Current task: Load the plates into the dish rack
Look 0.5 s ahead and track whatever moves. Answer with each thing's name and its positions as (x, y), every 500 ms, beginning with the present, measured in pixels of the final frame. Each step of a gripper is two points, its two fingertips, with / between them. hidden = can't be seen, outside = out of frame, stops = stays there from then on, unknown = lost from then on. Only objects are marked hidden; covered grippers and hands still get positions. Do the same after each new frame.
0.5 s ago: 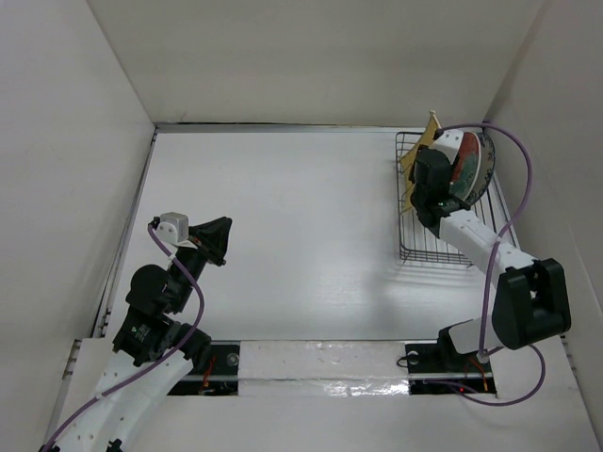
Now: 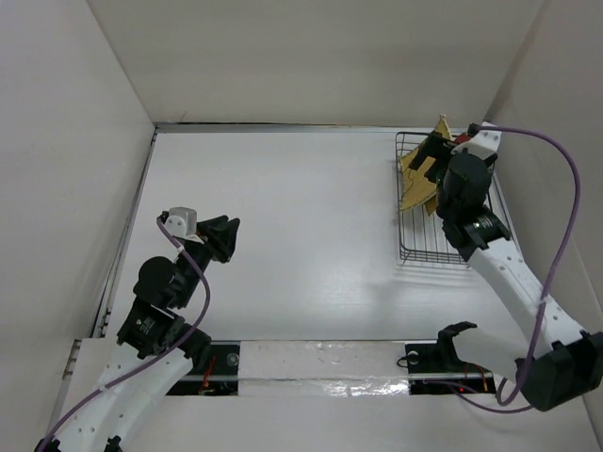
robot's right gripper: (423, 144)/(458, 157) (296, 229)/(318, 213)

